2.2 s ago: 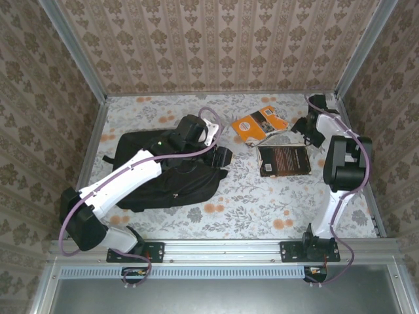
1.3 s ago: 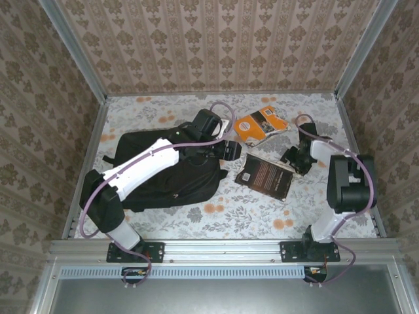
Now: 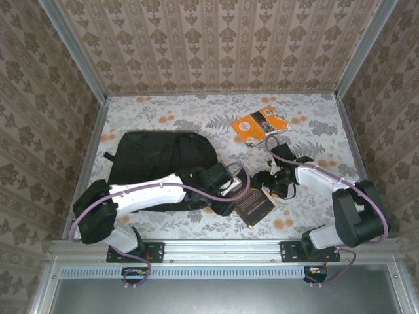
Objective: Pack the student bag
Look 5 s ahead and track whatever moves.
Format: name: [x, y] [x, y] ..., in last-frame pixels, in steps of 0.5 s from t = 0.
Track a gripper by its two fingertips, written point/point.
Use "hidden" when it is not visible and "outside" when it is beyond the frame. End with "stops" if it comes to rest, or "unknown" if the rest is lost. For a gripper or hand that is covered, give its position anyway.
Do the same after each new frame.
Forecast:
dark brown book: [249, 198] [249, 198] [246, 200] [246, 199] [245, 199] [245, 200] [245, 198] [246, 186] [252, 158] [249, 146] [247, 141]
robot's left gripper: [222, 201]/[230, 209] [229, 213]/[229, 213] [228, 218]/[228, 218] [228, 217]/[228, 217] [228, 217]/[228, 217] [228, 217]/[228, 217] [228, 217]/[228, 217] [225, 195]/[230, 202] [215, 162]/[229, 164] [234, 146]/[242, 145] [241, 141]/[242, 140]
robot's right gripper: [253, 188]/[269, 194] [253, 190]/[268, 196] [251, 193]/[265, 199] [251, 195]/[260, 200] [247, 198]/[261, 203] [252, 199]/[263, 203] [256, 199]/[260, 200] [262, 188]/[265, 189] [270, 165]/[272, 166] [267, 155]/[268, 156] [265, 153]/[268, 158]

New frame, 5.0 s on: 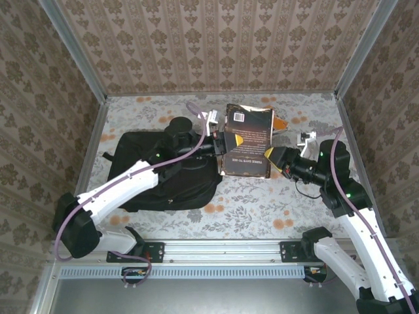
dark brown book: [247, 141] [241, 133] [234, 125] [232, 121] [251, 128] [269, 136] [281, 148] [289, 162] [288, 164] [284, 165] [268, 163]
robot's left gripper: [241, 141]/[242, 140] [224, 127]/[225, 126] [225, 119]/[226, 118] [223, 122]/[223, 121] [222, 127]/[222, 126] [199, 133]/[207, 126] [206, 141]/[228, 142] [208, 159]/[224, 164] [205, 171]/[216, 174] [209, 168]/[214, 169] [208, 167]/[208, 167]
robot's right gripper: [265, 153]/[269, 158] [260, 148]/[265, 160] [232, 140]/[235, 152] [239, 131]/[240, 135] [243, 128]/[244, 131] [267, 132]/[268, 134] [293, 154]/[295, 156] [297, 162]/[299, 163] [297, 164]/[298, 166] [292, 165]/[294, 166] [286, 163]/[287, 165]

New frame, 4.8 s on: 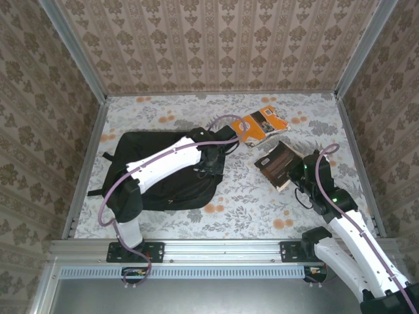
black backpack: [164, 171] [164, 171] [164, 171] [160, 173] [154, 178] [156, 175] [176, 168] [181, 169] [175, 172] stops
dark brown book: [282, 165] [249, 161] [216, 156] [189, 156] [167, 158] hidden hidden hidden hidden [182, 167] [182, 167]
robot's left gripper: [209, 169]/[210, 169] [201, 157]/[201, 157] [179, 150]/[179, 150] [172, 150]/[172, 150] [165, 150]/[165, 150] [168, 143]/[168, 143] [192, 117]/[192, 117] [208, 133]/[209, 133] [182, 141]/[182, 141] [187, 142]/[187, 142] [200, 144]/[200, 144]
robot's right gripper: [290, 164]/[292, 166] [266, 153]/[268, 154] [230, 149]/[231, 150] [199, 150]/[200, 151] [177, 153]/[179, 154] [169, 158]/[170, 159] [197, 147]/[199, 148] [194, 158]/[196, 159] [187, 157]/[199, 163] [210, 135]/[224, 141] [265, 136]/[274, 147]

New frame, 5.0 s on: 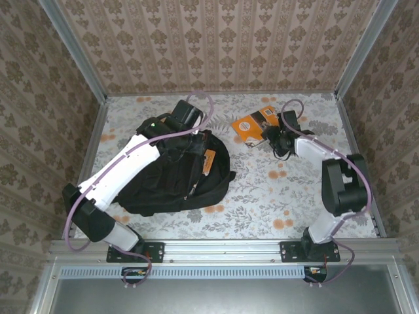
orange book: [260, 126] [260, 126] [259, 124] [266, 135] [273, 151] [282, 175] stops
robot's left gripper: [200, 144]/[200, 144] [194, 144]/[194, 144] [191, 143]/[191, 143] [184, 141]/[184, 141] [183, 140]/[187, 140] [220, 123]/[238, 130] [254, 155]/[270, 161] [256, 165]/[272, 169] [259, 169]/[275, 172] stops
robot's right gripper: [265, 136]/[274, 147] [262, 133]/[267, 140] [266, 138]/[266, 138] [273, 138]/[273, 138] [283, 159]/[283, 159] [294, 186]/[297, 191] [293, 180]/[301, 195] [293, 181]/[300, 196] [292, 181]/[299, 196] [288, 177]/[296, 191] [288, 176]/[294, 191]

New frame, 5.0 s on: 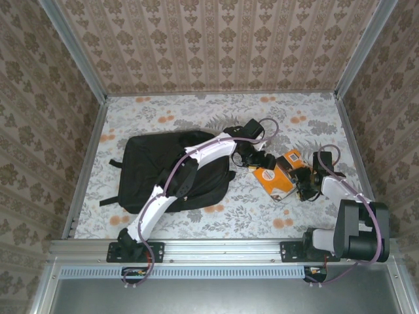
orange book: [282, 175] [279, 164] [274, 161] [270, 157] [263, 143] [258, 131] [249, 125] [233, 118] [229, 118] [224, 141] [224, 149]
robot's left gripper: [259, 170]/[273, 171] [257, 167]/[271, 168] [251, 171]/[265, 171] [247, 152]/[263, 153] [221, 142]/[237, 137] [240, 132]/[246, 127] [237, 125]/[238, 125] [220, 115]/[220, 114] [214, 116]/[215, 117] [207, 149]/[207, 151] [203, 154]/[203, 156]
robot's right gripper: [288, 176]/[295, 191] [277, 153]/[280, 166] [276, 160]/[278, 167] [277, 158]/[278, 161] [274, 137]/[275, 140] [266, 129]/[267, 133] [271, 126]/[277, 140] [250, 137]/[257, 154] [249, 120]/[267, 121] [244, 142]/[259, 118] [237, 170]/[243, 142]

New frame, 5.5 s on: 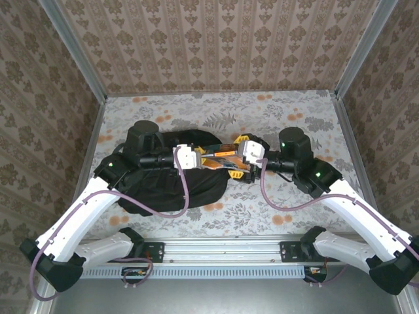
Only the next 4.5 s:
orange book: [223, 158] [221, 160] [257, 133] [274, 141] [279, 148] [276, 148] [272, 146] [269, 145] [238, 138] [219, 146]
robot's left gripper: [204, 155]/[205, 157] [204, 147]/[206, 160] [192, 127]/[202, 138] [220, 150]/[233, 160] [222, 157]/[235, 167] [219, 159]/[229, 166] [222, 165]/[223, 165] [198, 144]/[198, 144] [176, 150]/[176, 150] [169, 146]/[169, 146]
robot's right gripper: [229, 170]/[234, 144] [229, 160]/[229, 156] [263, 129]/[266, 129] [282, 143]/[284, 144] [284, 150]/[286, 151] [282, 150]/[284, 151] [282, 150]/[284, 151] [277, 149]/[279, 150] [251, 134]/[252, 135] [229, 143]/[230, 145]

